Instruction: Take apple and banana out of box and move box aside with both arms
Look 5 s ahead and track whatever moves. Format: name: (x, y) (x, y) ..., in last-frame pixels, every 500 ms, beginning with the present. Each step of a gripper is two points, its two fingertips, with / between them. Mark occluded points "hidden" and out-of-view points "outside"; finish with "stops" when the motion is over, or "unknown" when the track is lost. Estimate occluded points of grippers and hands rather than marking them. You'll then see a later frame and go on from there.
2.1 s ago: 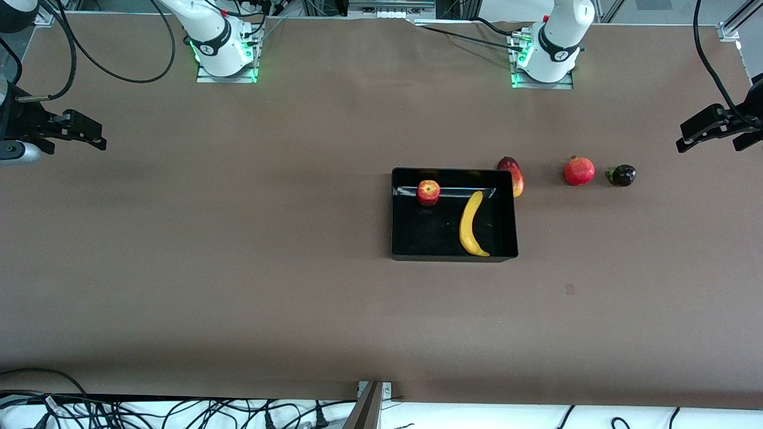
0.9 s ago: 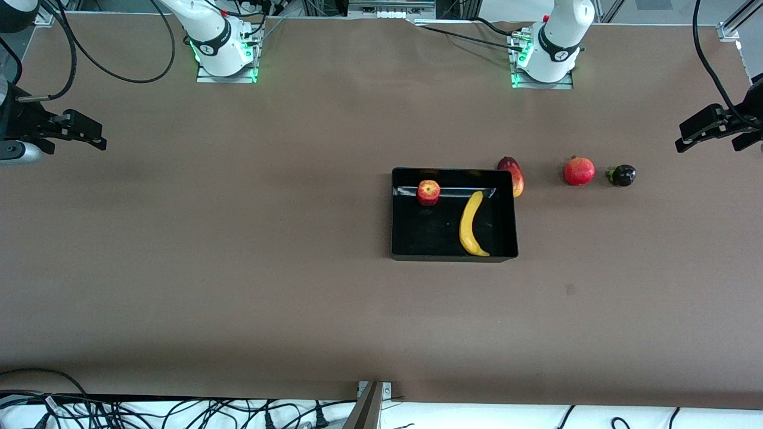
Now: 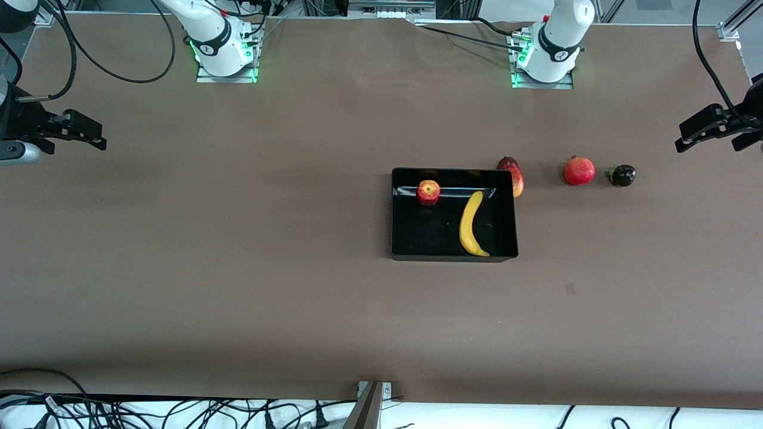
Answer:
robot's left gripper: (679, 148)/(732, 146) (679, 148)/(732, 146) (679, 148)/(732, 146) (675, 149)/(727, 148) (597, 179)/(643, 172) (480, 208)/(516, 198) (441, 208)/(474, 198) (421, 208)/(450, 198) (414, 203)/(442, 192) (412, 196)/(438, 185) (415, 195)/(435, 186)

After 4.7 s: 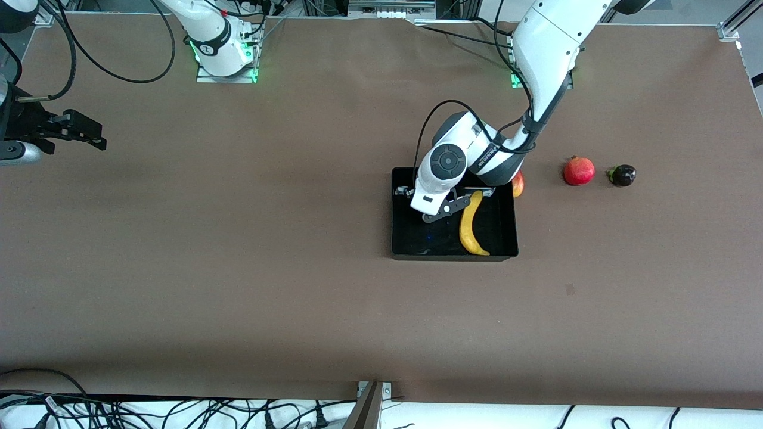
red-yellow apple: hidden hidden (536, 220) (572, 239) (591, 260) (587, 272) stops
yellow banana: (471, 225) (471, 225) (471, 225) (471, 225) (471, 225) (471, 225) (471, 225) (471, 225) (473, 225) (474, 224) (488, 211)
robot's left gripper: (414, 195)/(435, 186) (423, 197)/(443, 188) (487, 210)/(512, 202) (573, 232)/(599, 230) (575, 264)/(599, 264) (572, 267)/(596, 267) (554, 253)/(590, 252) (482, 229)/(516, 225) (461, 228)/(491, 222) (462, 228)/(489, 222) (466, 228)/(477, 225)

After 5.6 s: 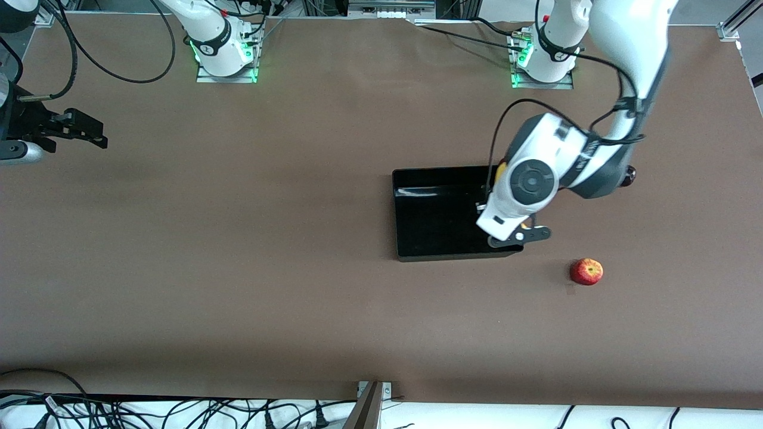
yellow banana: (504, 197) (607, 217) (637, 258) (638, 277) (638, 285) stops
black box: (457, 213) (457, 213) (457, 213) (457, 213) (457, 213) (457, 213) (430, 218) (377, 227) (303, 223) (220, 215) (215, 206)
robot's left gripper: (495, 209)/(508, 206) (591, 224)/(605, 225) (624, 265)/(637, 267) (620, 283)/(633, 284) (622, 287)/(635, 288) (619, 287)/(644, 289) (630, 275)/(668, 278) (635, 236)/(677, 236) (654, 176)/(703, 179) (656, 148)/(706, 152) (653, 142)/(705, 146)
robot's right gripper: (56, 147)/(103, 144) (67, 148)/(113, 144) (169, 168)/(207, 156) (287, 195)/(323, 187) (369, 196)/(402, 189) (388, 205)/(407, 202) (388, 203)/(389, 203) (321, 207)/(323, 207) (215, 211)/(216, 211) (153, 194)/(154, 194) (156, 189)/(163, 189)

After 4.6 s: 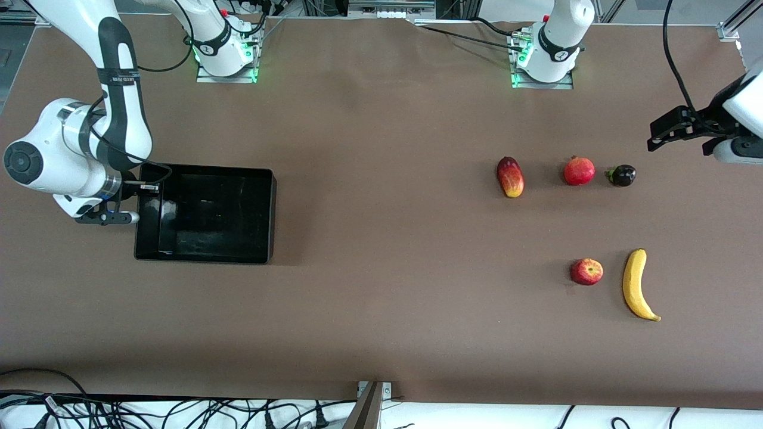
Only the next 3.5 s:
black box: (205, 213) (218, 204) stops
robot's right gripper: (152, 193)/(154, 193) (154, 190)/(166, 189) (124, 196)/(159, 189) (71, 198)/(118, 187) (32, 168)/(83, 160) (38, 155)/(90, 146) (45, 150)/(97, 143) (36, 134)/(87, 130)

